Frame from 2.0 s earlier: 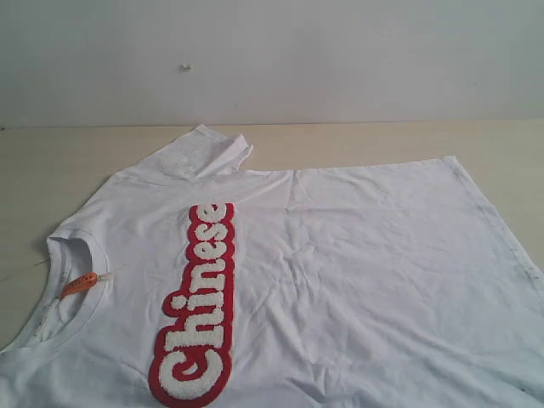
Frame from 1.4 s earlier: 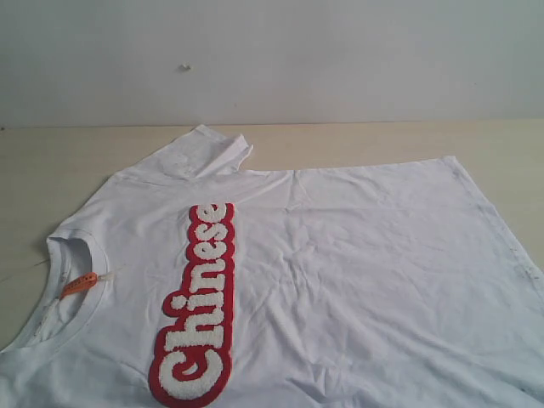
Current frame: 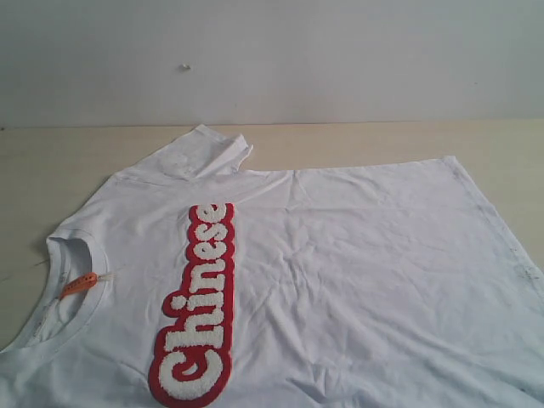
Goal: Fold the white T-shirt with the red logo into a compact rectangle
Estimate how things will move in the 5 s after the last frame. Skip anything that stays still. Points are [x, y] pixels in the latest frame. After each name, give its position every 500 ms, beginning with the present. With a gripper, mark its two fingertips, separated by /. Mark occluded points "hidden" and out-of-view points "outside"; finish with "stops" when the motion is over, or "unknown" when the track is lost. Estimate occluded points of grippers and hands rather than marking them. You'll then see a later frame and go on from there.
robot's left gripper: outside [46, 222]/[46, 224] [38, 208]/[38, 287] [43, 203]/[28, 286] [54, 226]/[36, 305] [56, 240]/[30, 319] [56, 251]/[27, 328] [61, 263]/[33, 337] [68, 257]/[44, 329] [71, 266]/[45, 332] [71, 266]/[45, 333]
robot's right gripper: outside outside [506, 215]/[530, 152] [527, 214]/[537, 158] [501, 245]/[499, 180] outside/[517, 222] [521, 285]/[497, 221] [514, 279]/[495, 217] [515, 282]/[495, 220] [516, 299]/[494, 239] [528, 284]/[504, 224]

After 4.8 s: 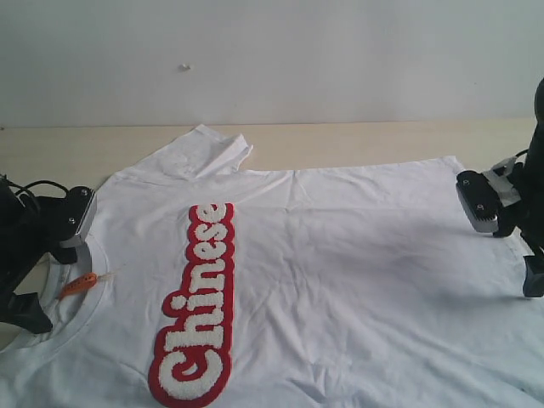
robot's right gripper: [529, 299]/[502, 238] [524, 276]/[506, 216] [533, 286]/[510, 227] [528, 281]/[507, 221] [503, 273]/[478, 213] [530, 278]/[500, 218] [490, 275]/[476, 217] [514, 273]/[492, 213] [528, 289]/[499, 230] [519, 287]/[507, 229] [506, 268]/[502, 210]

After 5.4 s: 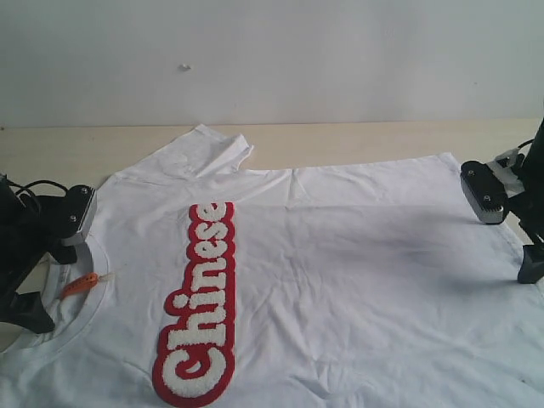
white T-shirt with red logo: [279, 286] [279, 286] [279, 286] [279, 286] [279, 286] [279, 286] [280, 286] [279, 286] [274, 287] [264, 282] [250, 251]
robot's left gripper: [70, 268]/[47, 334] [70, 268]/[47, 334] [70, 267]/[47, 334] [70, 267]/[48, 333] [70, 267]/[48, 333] [70, 270]/[48, 336] [70, 271]/[49, 337] [66, 284]/[58, 317] [56, 301]/[53, 308] [39, 263]/[37, 271] [4, 185]/[6, 194]
robot's right gripper: [525, 282]/[497, 223] [525, 282]/[496, 223] [519, 270]/[505, 244] [522, 275]/[511, 256] [528, 270]/[509, 227] [527, 272]/[508, 231] [521, 262]/[516, 251] [519, 258]/[518, 256] [519, 258]/[518, 256] [493, 227]/[493, 225] [501, 159]/[501, 157]

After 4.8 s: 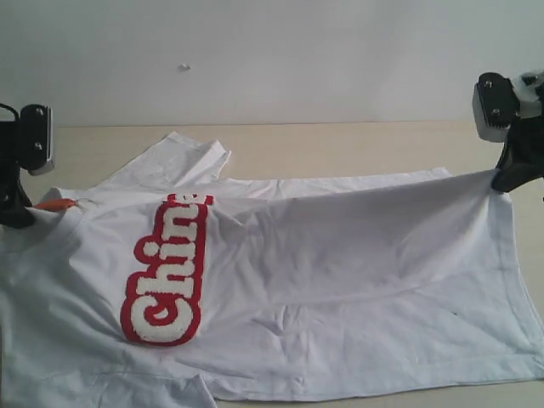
white T-shirt with red logo: [258, 275] [238, 217] [231, 160] [226, 196] [221, 232] [216, 268] [217, 256] [221, 247] [226, 240] [229, 235] [228, 232]
robot's left gripper: [26, 215]/[26, 223] outside outside outside outside outside [31, 146]/[36, 152] [38, 158]/[48, 169] [27, 138]/[60, 175] [14, 152]/[55, 179] [7, 160]/[51, 181]
robot's right gripper: [501, 188]/[501, 185] [525, 103]/[525, 101] outside outside outside [488, 155]/[489, 152] [452, 162]/[453, 160] [459, 150]/[460, 148] [456, 156]/[471, 128] [444, 144]/[473, 119] [445, 140]/[476, 119]

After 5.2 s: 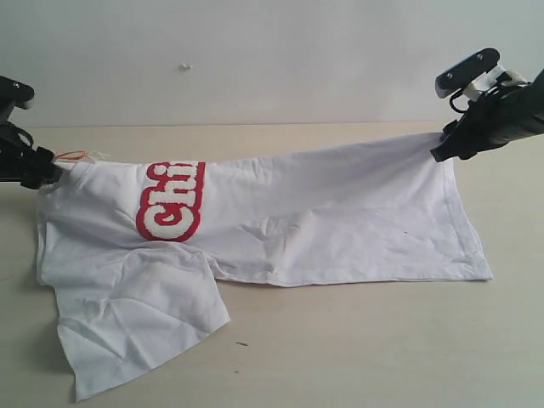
white T-shirt with red logo: [228, 231] [230, 231] [229, 228] [228, 224] [228, 221] [230, 219] [226, 224] [219, 229] [215, 225] [211, 219] [211, 205]
robot's left gripper: [8, 159]/[53, 176] [25, 158]/[69, 164] [25, 146]/[60, 143] [32, 151]/[57, 141] [30, 155]/[56, 145] [29, 158]/[55, 149] [28, 163]/[54, 155] [27, 140]/[53, 130] [28, 135]/[53, 122] [33, 112]/[54, 89] [33, 90]/[42, 53]
robot's right gripper: [447, 141]/[480, 123] [446, 140]/[479, 125] [446, 140]/[480, 125] [441, 141]/[473, 127] [433, 112]/[465, 106] [418, 105]/[444, 103] [441, 62]/[466, 70] [439, 95]/[456, 98] [413, 179]/[416, 178] [422, 196]/[425, 194] [423, 195]/[425, 194]

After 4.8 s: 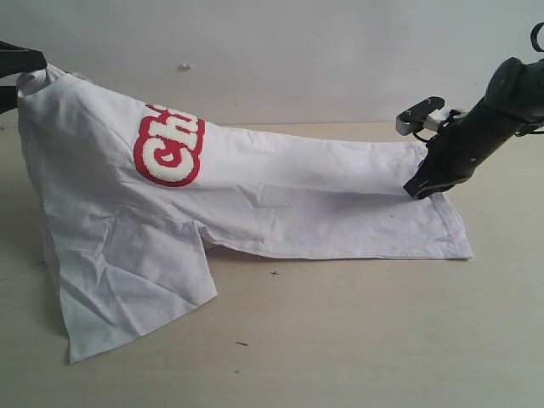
white T-shirt with red logo: [208, 202] [216, 210] [223, 218] [225, 226] [219, 235] [217, 254] [217, 271] [218, 280] stops
robot's left gripper: [33, 94]/[47, 61] [8, 84]/[17, 45] [57, 150]/[79, 154] [109, 247]/[117, 261] [94, 276]/[96, 279] [76, 303]/[77, 307] [60, 332]/[61, 336] [56, 289]/[71, 327] [61, 244]/[82, 281] [50, 227]/[72, 265] [13, 209]/[33, 220]
robot's right gripper: [423, 195]/[425, 194] [424, 195]/[426, 194] [424, 169]/[427, 167] [398, 172]/[401, 170] [391, 213]/[393, 211] [405, 245]/[406, 243] [421, 254]/[422, 252] [421, 245]/[423, 243] [420, 244]/[422, 241] [420, 244]/[421, 241] [416, 233]/[418, 230]

